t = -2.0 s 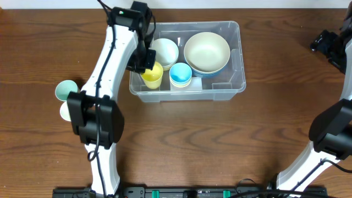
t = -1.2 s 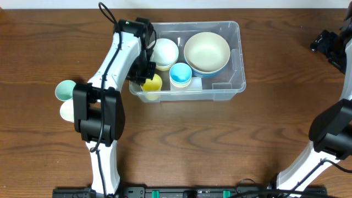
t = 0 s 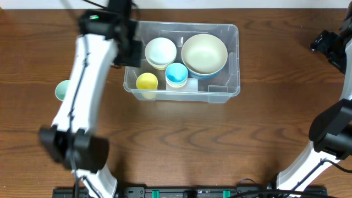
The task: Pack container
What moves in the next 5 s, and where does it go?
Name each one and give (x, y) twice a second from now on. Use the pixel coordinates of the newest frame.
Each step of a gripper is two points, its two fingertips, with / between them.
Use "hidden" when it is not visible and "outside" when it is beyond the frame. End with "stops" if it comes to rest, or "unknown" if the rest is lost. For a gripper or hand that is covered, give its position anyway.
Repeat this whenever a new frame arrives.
mint green cup: (69, 91) (69, 91) (69, 91) (72, 86) hidden hidden (147, 83) stops
white cup: hidden (74, 111) (74, 111) (74, 111) (74, 111) (74, 111) (74, 111) (74, 111) (74, 111) (75, 112) (79, 115)
robot's left gripper: (116, 59)/(133, 60) (49, 69)/(67, 62) (68, 86)/(80, 82) (80, 85)/(80, 84) (131, 51)/(132, 51) (156, 72)/(157, 73) (153, 77)/(157, 78) (145, 74)/(157, 78) (81, 69)/(100, 67) (70, 102)/(85, 95) (87, 117)/(97, 111)

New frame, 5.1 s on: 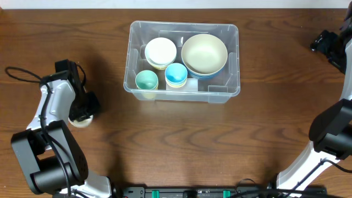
white cup: (80, 116) (90, 101) (117, 50) hidden hidden hidden hidden (146, 80) stops
robot's left gripper: (91, 117)/(94, 115) (100, 93)/(100, 92) (133, 56)/(134, 56) (146, 67)/(147, 67) (151, 78)/(152, 79) (151, 79)/(152, 79) (144, 78)/(157, 81) (124, 75)/(148, 79) (115, 78)/(123, 78) (103, 82)/(103, 82) (113, 80)/(114, 80)

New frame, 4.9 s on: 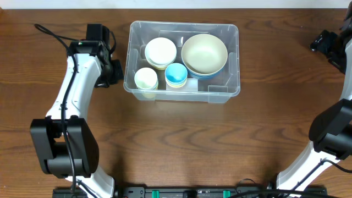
robot's left gripper: (112, 81)/(112, 81) (124, 77)/(124, 77) (128, 80)/(128, 80) (109, 81)/(117, 80) (70, 105)/(107, 97) (38, 174)/(80, 166) (44, 153)/(82, 145) (82, 107)/(112, 104) (93, 109)/(120, 106) (99, 112)/(125, 110) (99, 112)/(125, 110)

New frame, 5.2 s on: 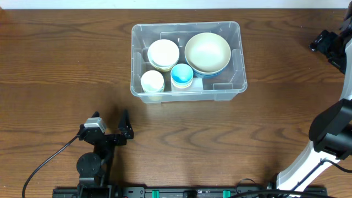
robot's right gripper: (318, 50)/(342, 68) (309, 48)/(334, 65) (207, 35)/(238, 36) (229, 2)/(263, 12) (282, 56)/(313, 66) (272, 89)/(302, 94) (261, 102)/(292, 103) (256, 108)/(287, 107) (251, 111)/(281, 109) stops

